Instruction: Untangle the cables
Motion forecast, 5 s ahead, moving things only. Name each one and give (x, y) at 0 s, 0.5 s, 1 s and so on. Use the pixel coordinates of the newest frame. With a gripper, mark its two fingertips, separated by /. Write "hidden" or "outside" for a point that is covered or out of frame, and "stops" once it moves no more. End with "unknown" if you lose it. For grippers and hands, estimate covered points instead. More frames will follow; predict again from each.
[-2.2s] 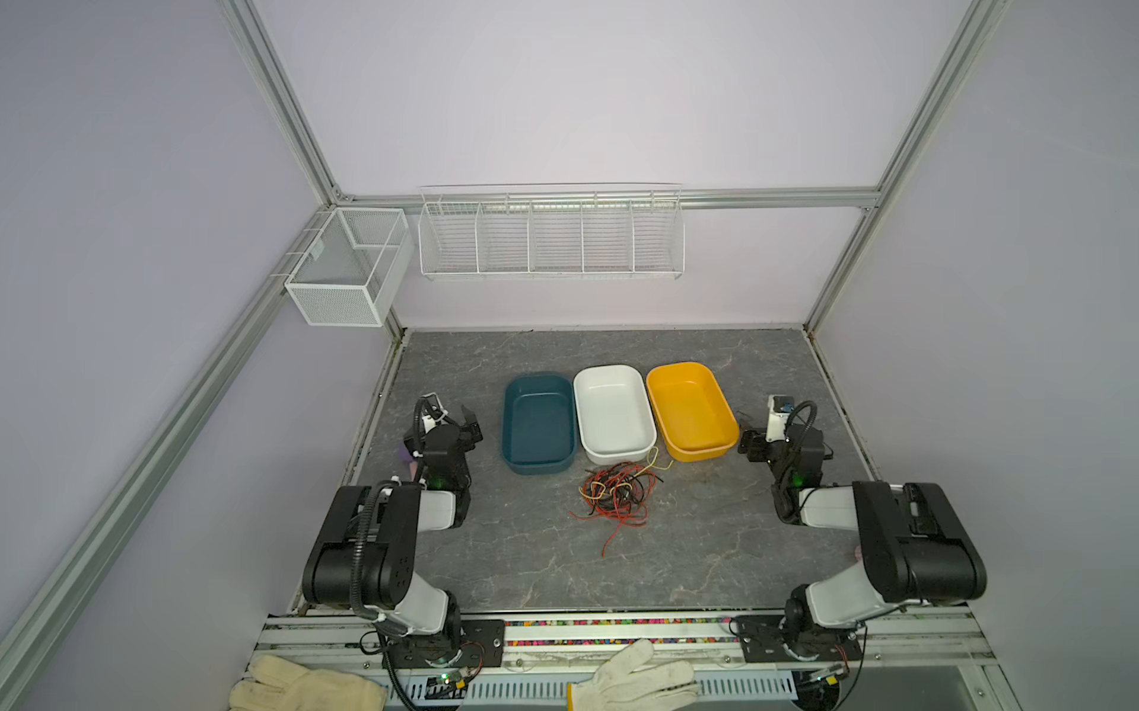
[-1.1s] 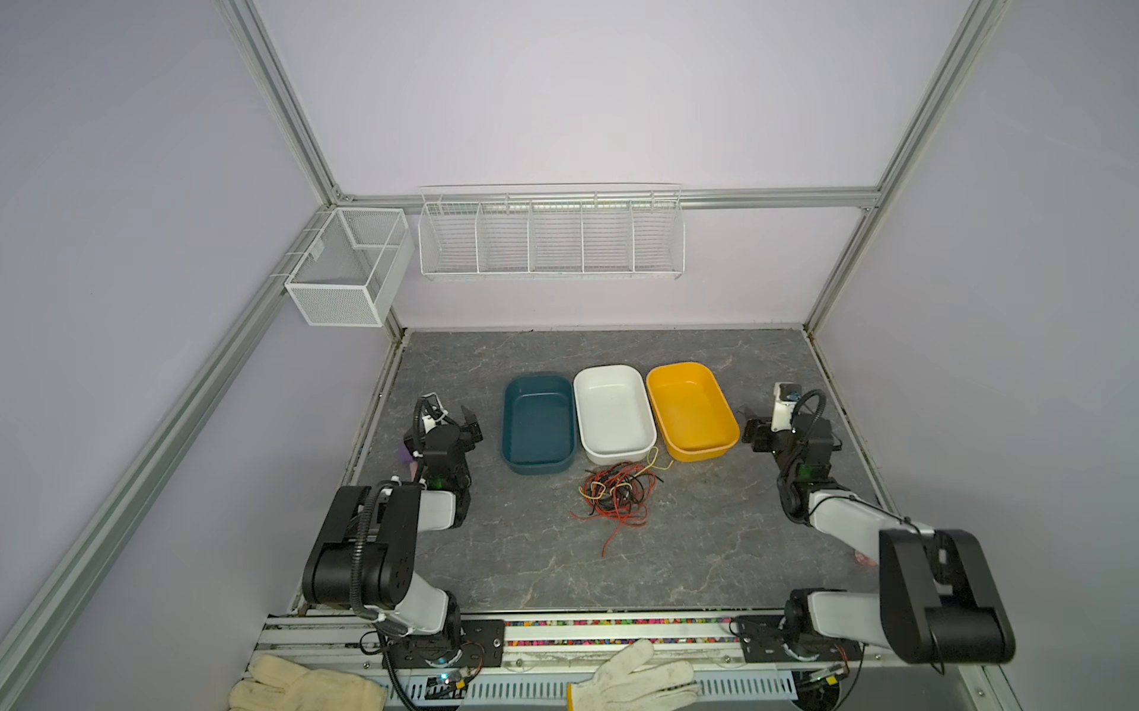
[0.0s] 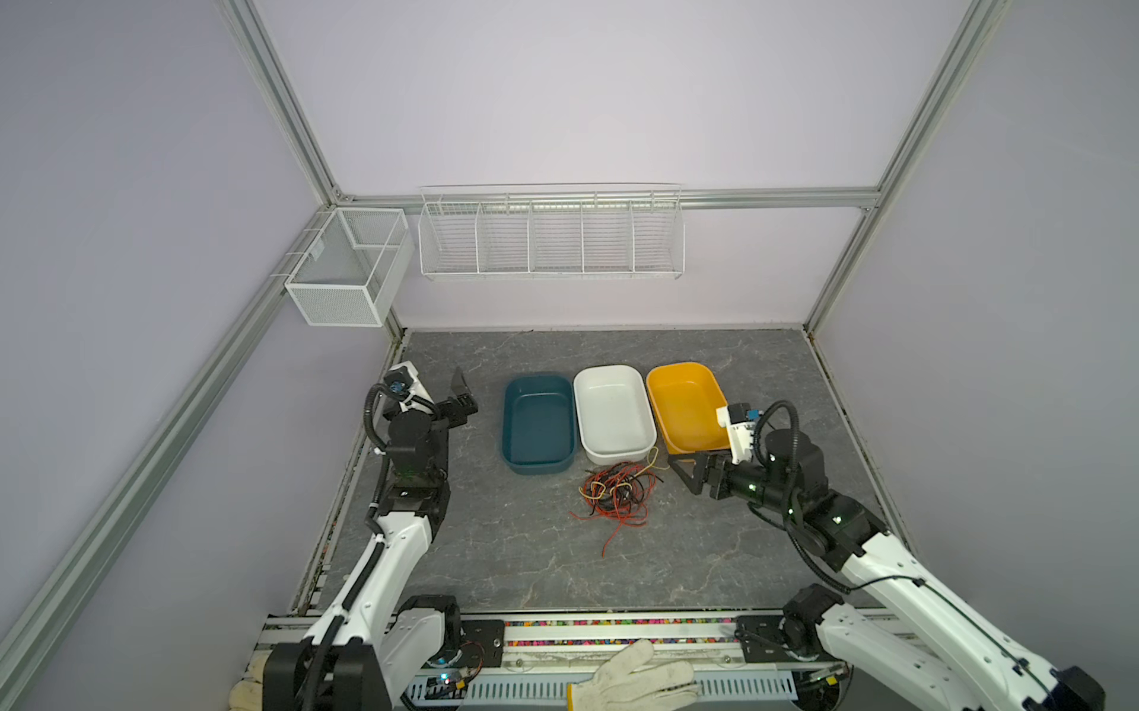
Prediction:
black cable: (610, 491) (610, 491) (610, 491) (610, 491) (609, 491) (608, 494) (605, 500) (601, 507) (599, 511) stops
red cable: (619, 499) (619, 499) (618, 499) (616, 499) (614, 499) (614, 502) (610, 505) (607, 514) (608, 523) stops
yellow cable: (621, 482) (621, 482) (620, 482) (616, 483) (612, 485) (610, 489) (609, 497) (606, 504) stops
robot's left gripper: (410, 388)/(458, 373) (440, 427)/(481, 406) (484, 477)/(528, 461) (512, 497)/(555, 486) (536, 497)/(575, 485) (546, 503)/(584, 491) (561, 507)/(596, 498) (573, 502)/(594, 496) (584, 502)/(593, 499) (588, 503)/(589, 503) (573, 505)/(574, 505)
robot's right gripper: (669, 458)/(695, 455) (640, 493)/(672, 487) (629, 496)/(653, 490) (617, 488)/(635, 483) (609, 483)/(627, 478) (613, 484)/(618, 483) (610, 491)/(611, 491) (604, 495)/(605, 494) (607, 494)/(608, 493) (619, 488)/(620, 486) (644, 471)/(646, 469)

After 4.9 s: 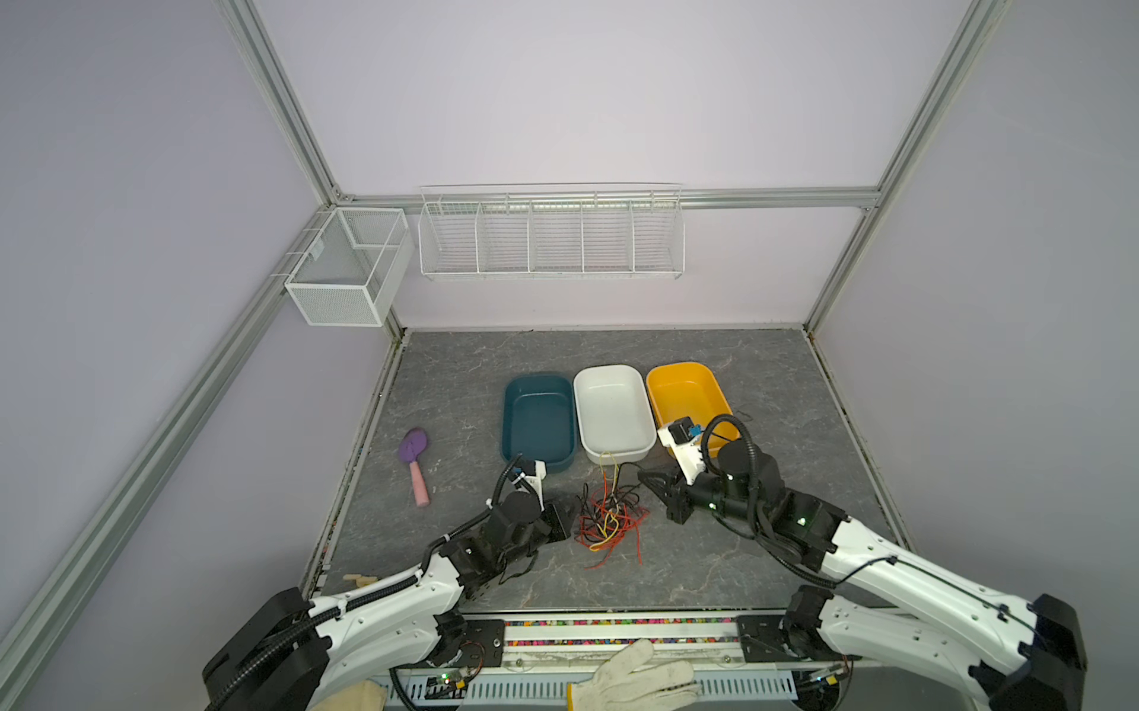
black cable: (612, 494) (626, 482) (662, 470) (696, 453) (758, 432) (710, 422) (683, 427) (680, 419) (653, 398) (620, 383) (612, 381)
robot's left gripper: (576, 504)/(578, 503) (563, 517)/(564, 517) (558, 520)/(559, 520) (547, 523)/(549, 523) (543, 525)/(545, 524) (550, 494)/(569, 492) (533, 455)/(580, 459) (534, 442)/(579, 465) (541, 463)/(577, 500) (543, 457)/(578, 496) (537, 451)/(574, 490)
robot's right gripper: (638, 475)/(640, 474) (667, 460)/(668, 458) (713, 439)/(714, 438) (743, 423)/(744, 422) (777, 406)/(779, 404) (760, 401)/(761, 400) (728, 392)/(730, 391) (697, 383)/(699, 382) (673, 350)/(675, 349) (635, 336)/(637, 335) (620, 337)/(622, 336)

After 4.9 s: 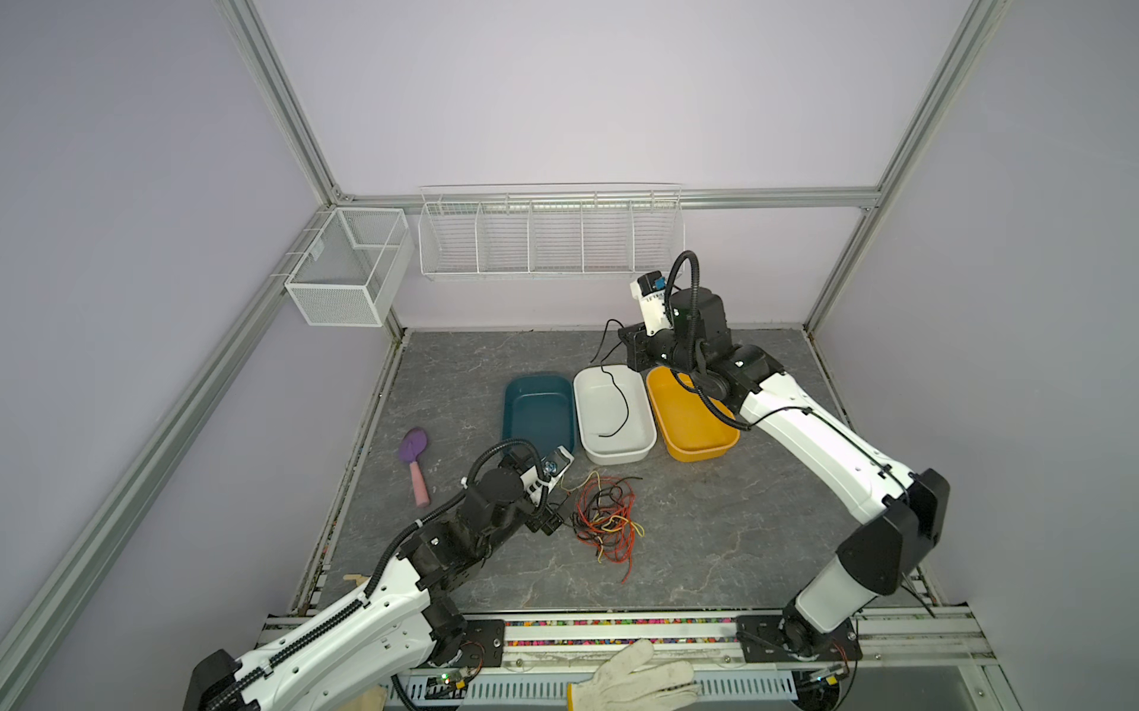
black cable: (610, 373) (619, 411) (616, 420) (613, 425) stops
robot's left gripper: (537, 451)/(574, 490) (537, 451)/(573, 490) (538, 452)/(574, 491) (542, 457)/(577, 497) (544, 462)/(577, 503) (549, 468)/(580, 510) (557, 478)/(584, 522) stops
robot's right gripper: (620, 332)/(621, 332) (618, 381)/(620, 381) (616, 405)/(623, 404) (619, 405)/(638, 403) (609, 462)/(629, 454) (601, 490)/(623, 485) (600, 494)/(623, 495) (599, 489)/(621, 491) (591, 489)/(613, 489) (588, 491)/(604, 491) (598, 485)/(600, 485)

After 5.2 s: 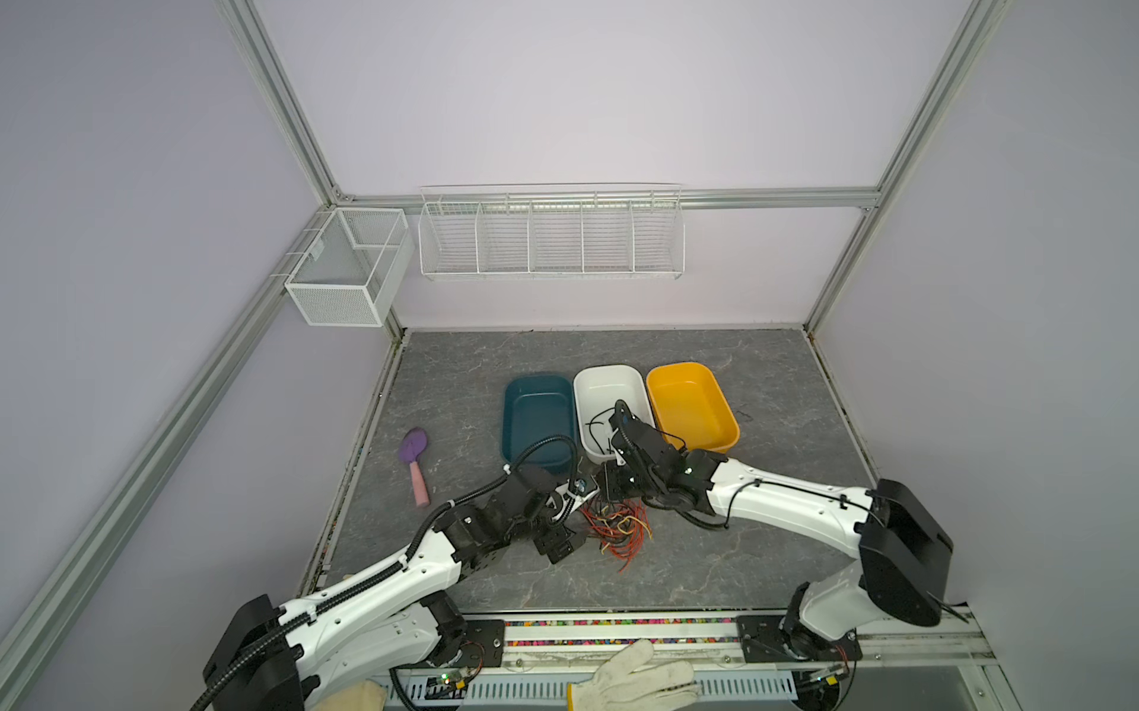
black cable: (610, 496) (612, 484) (619, 465) (630, 445) (645, 423) (654, 392) (652, 380) (649, 369) (638, 384) (626, 403) (616, 418)
robot's right gripper: (597, 479)/(599, 478) (596, 457)/(598, 457) (604, 438)/(606, 437) (620, 410)/(622, 409) (646, 375)/(648, 374) (666, 328)/(668, 327) (673, 291)/(676, 290) (639, 300)/(641, 299) (624, 329)/(626, 328) (614, 360)/(615, 360) (602, 391)/(603, 390)

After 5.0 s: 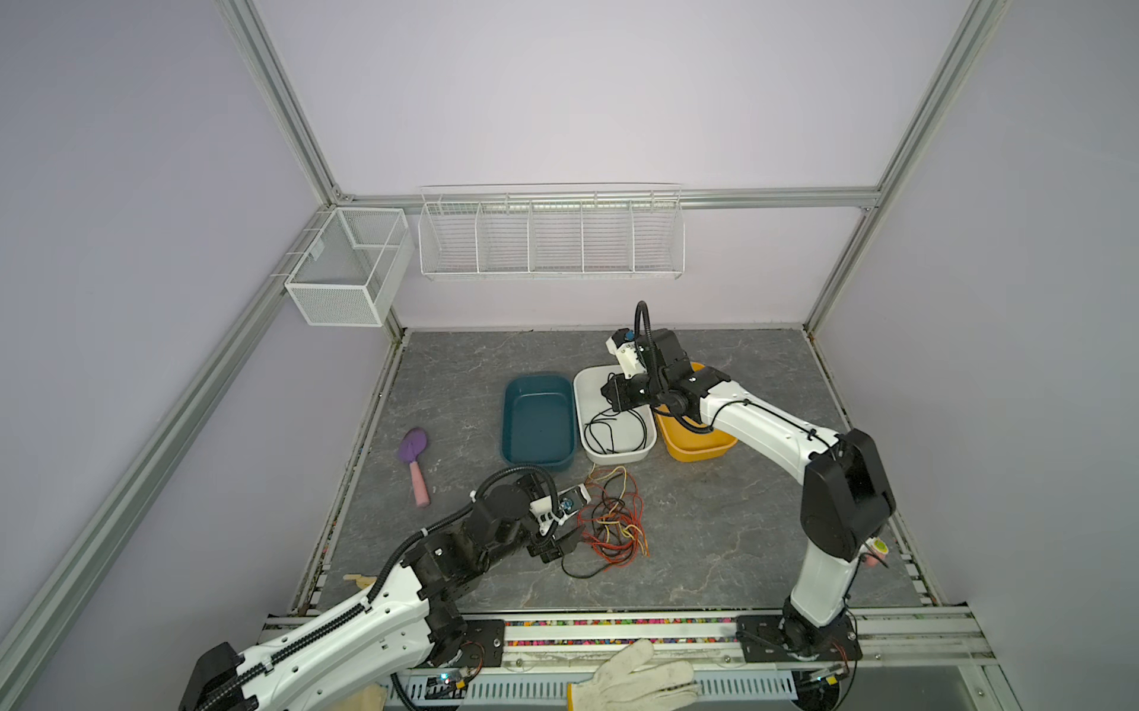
robot's left gripper: (558, 476)/(581, 525) (558, 476)/(581, 525) (558, 477)/(581, 526) (559, 476)/(585, 524) (566, 478)/(596, 523) (553, 508)/(597, 528) (541, 541)/(584, 539) (532, 568)/(568, 559) (547, 569)/(572, 563) (562, 562)/(573, 559) (578, 552)/(579, 551)
robot's right gripper: (602, 391)/(603, 390) (603, 412)/(604, 412) (605, 424)/(612, 424) (605, 416)/(631, 412) (624, 477)/(654, 466) (632, 494)/(661, 483) (625, 490)/(654, 479) (620, 494)/(648, 483) (614, 510)/(639, 499) (608, 528)/(635, 515) (605, 534)/(635, 519)

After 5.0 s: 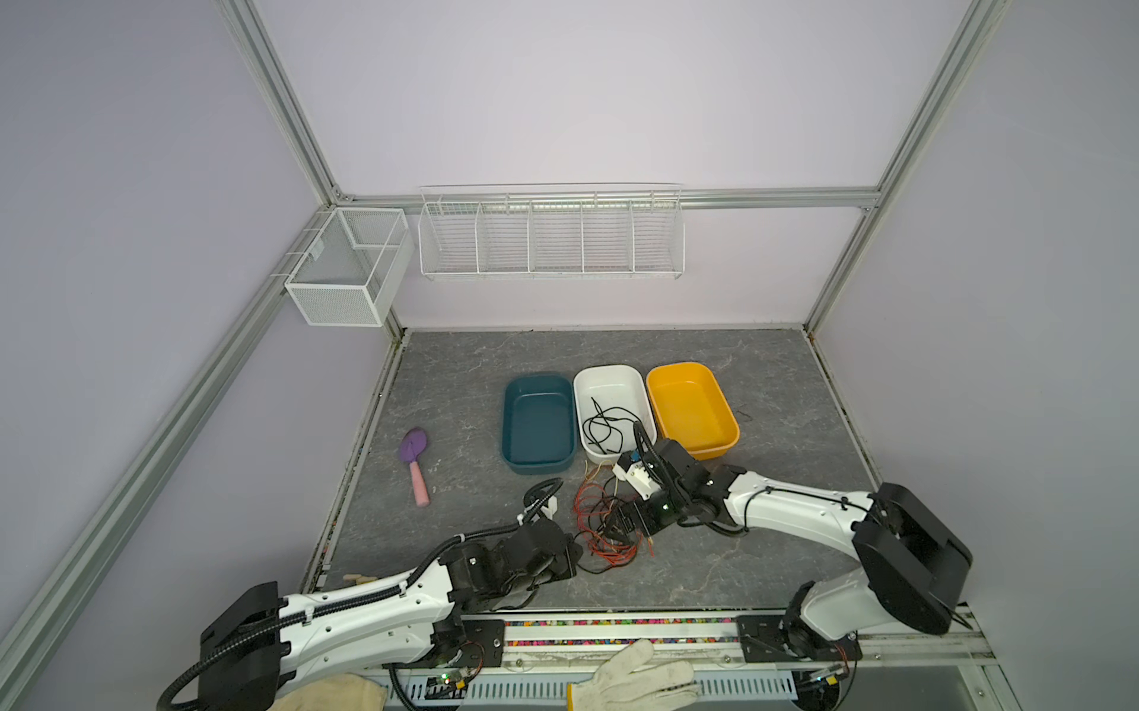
black cable: (600, 533) (598, 529) (595, 525) (591, 515) (588, 497) (588, 476) (596, 454) (612, 438) (614, 433) stops
yellow cable: (610, 512) (609, 515) (608, 520) (606, 526) (606, 533) stops
robot's left gripper: (578, 552)/(579, 551) (591, 539)/(593, 539) (583, 523)/(585, 524) (582, 499)/(584, 499) (579, 481)/(581, 482) (565, 458)/(567, 459) (570, 441)/(572, 442) (594, 420)/(596, 422) (615, 401)/(617, 403) (612, 378)/(614, 379) (613, 379)/(615, 380)
robot's right gripper: (605, 534)/(635, 519) (605, 533)/(633, 520) (605, 530)/(632, 518) (606, 526)/(634, 514) (610, 525)/(639, 513) (611, 523)/(642, 511) (615, 515)/(648, 497) (625, 509)/(653, 488) (643, 497)/(670, 476) stops

